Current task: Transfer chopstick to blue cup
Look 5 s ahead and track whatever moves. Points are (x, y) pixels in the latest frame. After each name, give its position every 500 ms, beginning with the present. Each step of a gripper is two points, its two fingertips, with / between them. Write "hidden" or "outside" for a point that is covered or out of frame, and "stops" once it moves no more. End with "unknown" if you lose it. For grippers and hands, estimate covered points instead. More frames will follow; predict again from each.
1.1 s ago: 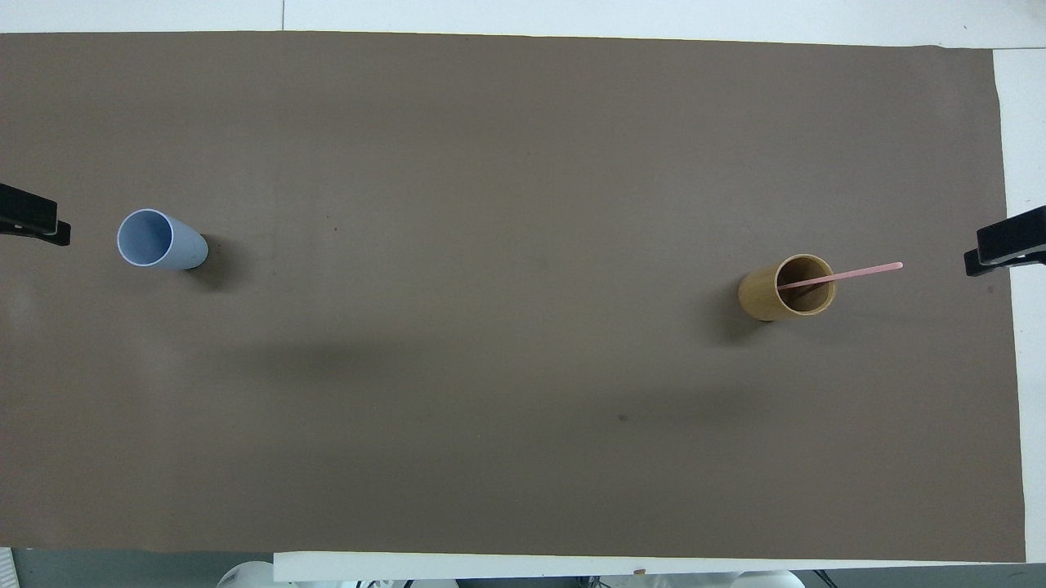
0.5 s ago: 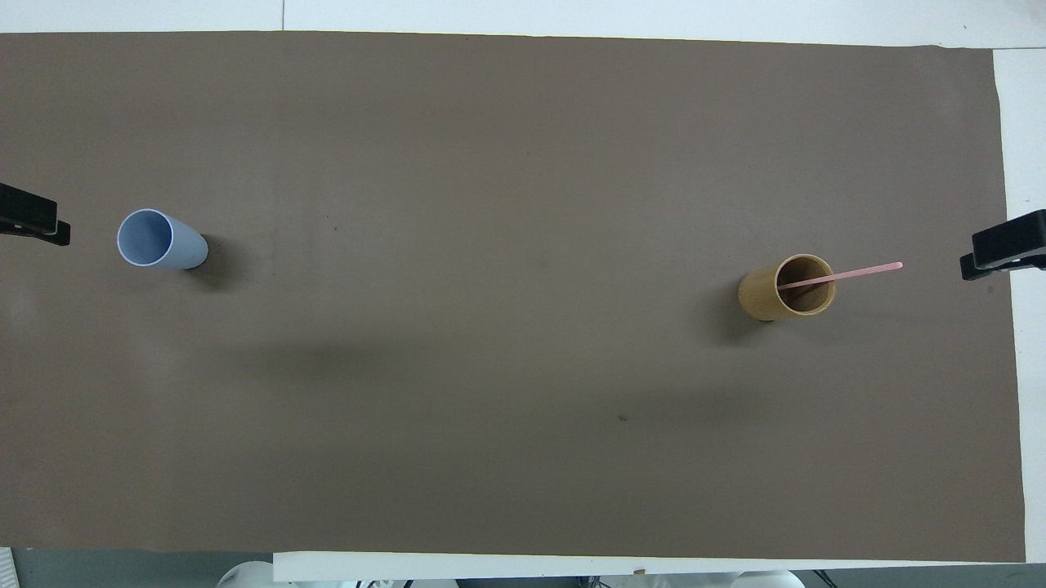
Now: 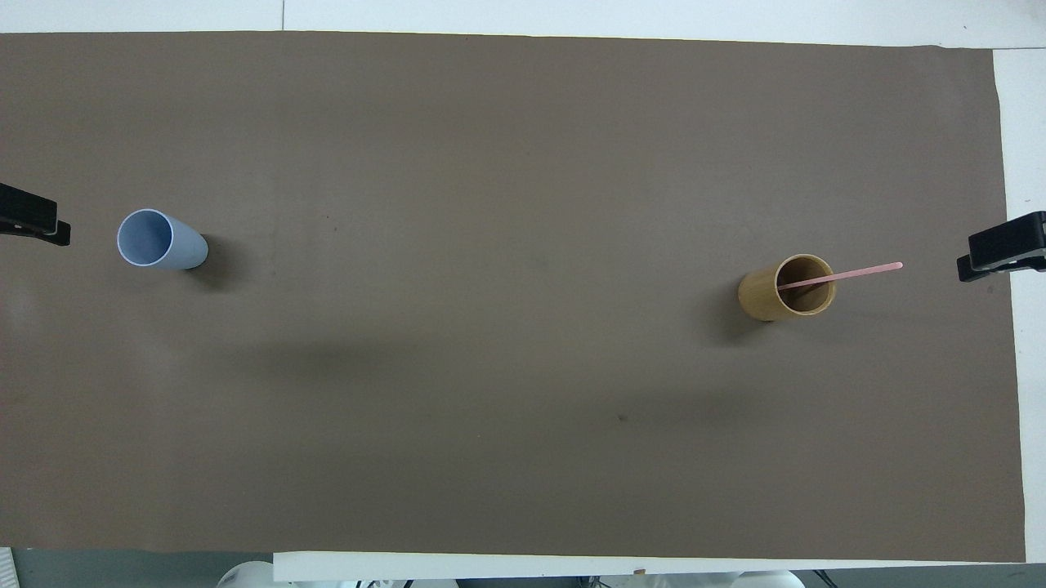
blue cup: (162, 240) (162, 240) (162, 240) (168, 236) (296, 254) (430, 286) stops
robot's left gripper: (59, 234)/outside (104, 234)/(25, 244) (139, 221)/(76, 233) (141, 239)/(130, 241) (327, 257)/(324, 257) (408, 290)/(404, 290) (418, 269)/(373, 279) (240, 214)/(160, 229) (43, 230)/outside (55, 229)/outside (56, 229)/outside
robot's right gripper: outside/(965, 270) outside/(965, 271) outside/(965, 272) outside/(965, 272) outside/(965, 272) outside/(965, 272) outside/(963, 274) (930, 248)/(865, 257) (883, 257)/(840, 268) (858, 269)/(828, 276) (846, 272)/(830, 276)

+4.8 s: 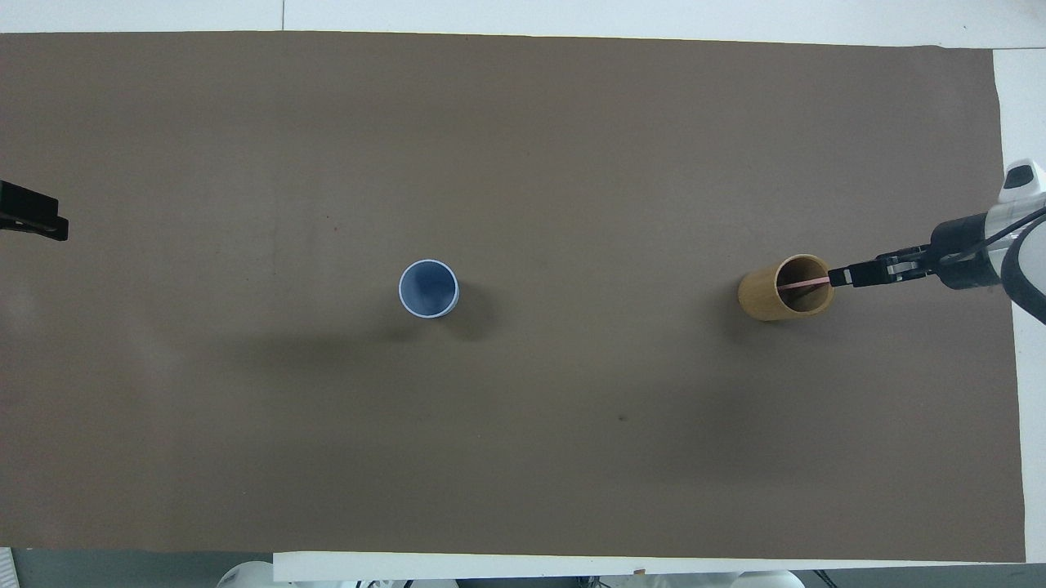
pink chopstick: (834, 278) (834, 278) (838, 283) (853, 285) (629, 274) hidden hidden (451, 305) stops
robot's right gripper: (851, 271)/(829, 277) (842, 273)/(834, 275) (848, 277)/(845, 278) (938, 278)/(932, 279) (616, 263)/(608, 262) (445, 296)/(438, 295) (443, 280)/(436, 278) (480, 276)/(419, 261) (761, 196)/(676, 169) outside/(1013, 248) outside/(968, 268)

